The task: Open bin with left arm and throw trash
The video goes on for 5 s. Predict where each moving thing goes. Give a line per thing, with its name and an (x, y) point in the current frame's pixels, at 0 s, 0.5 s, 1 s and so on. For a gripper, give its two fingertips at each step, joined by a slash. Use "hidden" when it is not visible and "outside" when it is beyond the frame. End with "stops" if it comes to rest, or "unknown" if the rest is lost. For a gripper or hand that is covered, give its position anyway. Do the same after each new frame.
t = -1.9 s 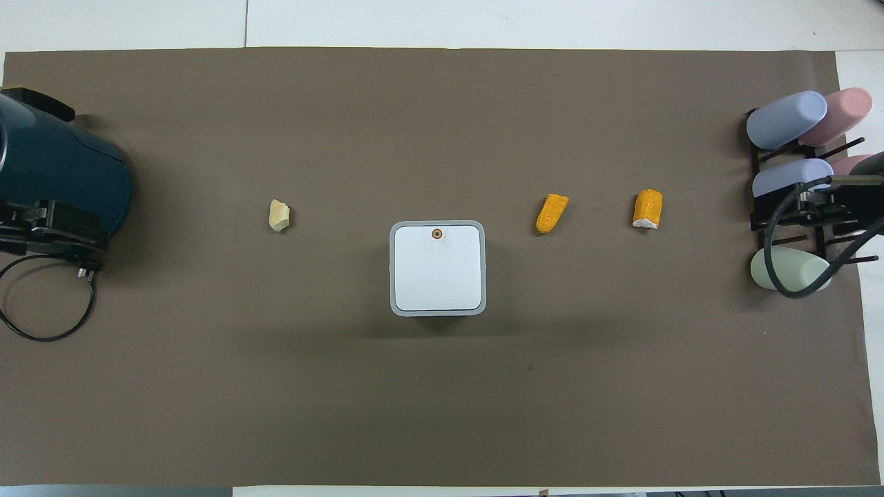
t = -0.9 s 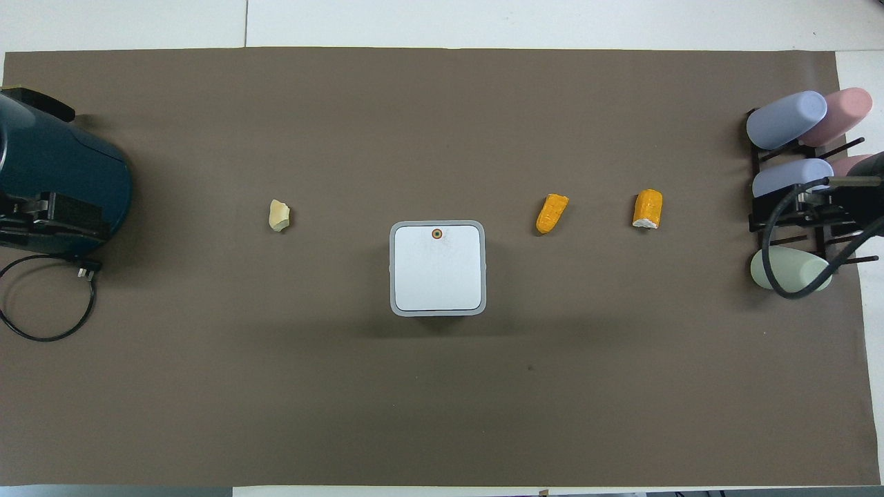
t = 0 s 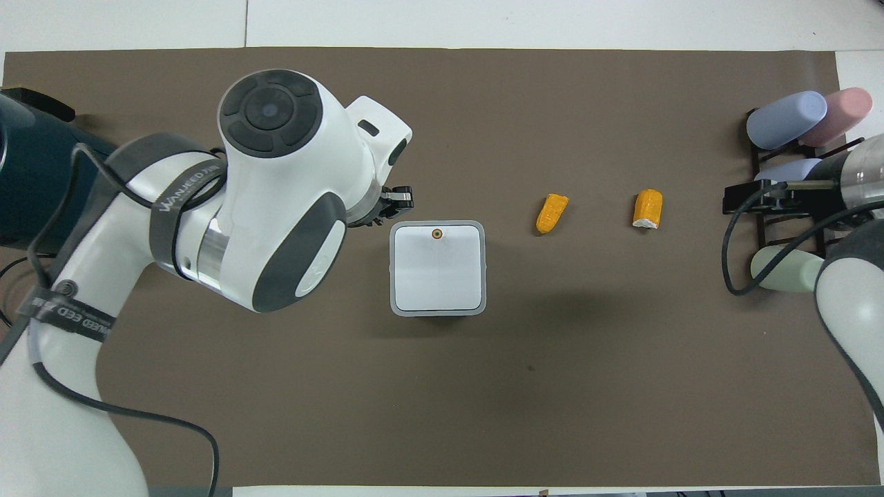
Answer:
white bin lid: (438, 268) (438, 268) (438, 268) (438, 268) (438, 268) (438, 268) (438, 268) (438, 272) (438, 295) (438, 302) (438, 302)
orange scrap with white end: (648, 208) (648, 208) (648, 208) (648, 208) (648, 208) (644, 204) (657, 205) (662, 215) (544, 238) (469, 248) (463, 250)
robot's left gripper: (378, 216)/(367, 218) (405, 215)/(404, 215) (424, 229)/(423, 229) (431, 234)/(430, 234) (432, 234)/(432, 234) (433, 235)/(433, 235) (433, 235)/(433, 235) (377, 229)/(376, 229) (268, 210)/(267, 210) (282, 221)/(251, 220) (296, 215)/(258, 216)
robot's right gripper: (798, 208)/(728, 205) (746, 200)/(687, 197) (703, 195)/(653, 193) (683, 204)/(635, 203) (666, 209)/(634, 209) (649, 205)/(629, 205) (668, 204)/(646, 205) (666, 219)/(642, 220) (549, 242)/(525, 241) (482, 252)/(459, 251) (482, 258)/(444, 256)

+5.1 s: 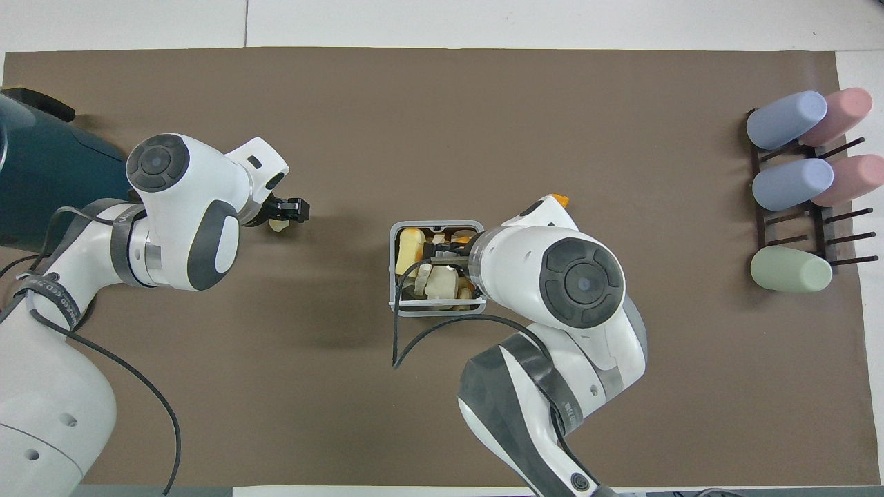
pale yellow scrap: (279, 215) (279, 215) (278, 217) (304, 186) (396, 227) (420, 261) hidden hidden (418, 265) stops
orange scrap: (552, 213) hidden (552, 213) (552, 213) (551, 214) (553, 213) (568, 206) (559, 212) (516, 228) (467, 255) (444, 273)
robot's left gripper: (298, 216)/(261, 216) (286, 214)/(269, 214) (281, 209)/(272, 209) (322, 181)/(312, 183) (414, 232)/(403, 232) (426, 260)/(416, 260) (435, 265)/(410, 265) (442, 260)/(386, 261) (381, 214)/(323, 223) (182, 183)/(120, 191) (88, 223)/(10, 225)
robot's right gripper: (490, 257)/(442, 253) (563, 209)/(508, 203) (598, 199)/(548, 191) (580, 209)/(533, 202) (568, 212)/(541, 207) (561, 208)/(544, 205) (581, 199)/(562, 195) (589, 193)/(568, 190) (534, 212)/(512, 211) (463, 250)/(441, 249) (461, 263)/(436, 261)

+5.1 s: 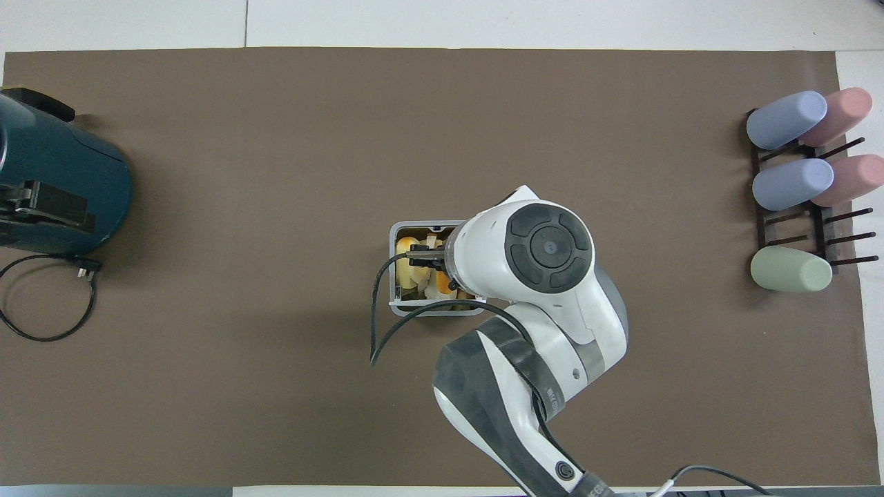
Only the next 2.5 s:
robot's left gripper: (84, 224)/(6, 225) (99, 230)/(21, 230) (101, 221)/(23, 221) (100, 220)/(22, 220) (105, 221)/(27, 220) (109, 221)/(31, 220)
robot's right gripper: (463, 263)/(434, 261) (497, 244)/(440, 238) (593, 205)/(537, 196) (677, 194)/(617, 184) (716, 202)/(649, 190) (794, 203)/(720, 200)

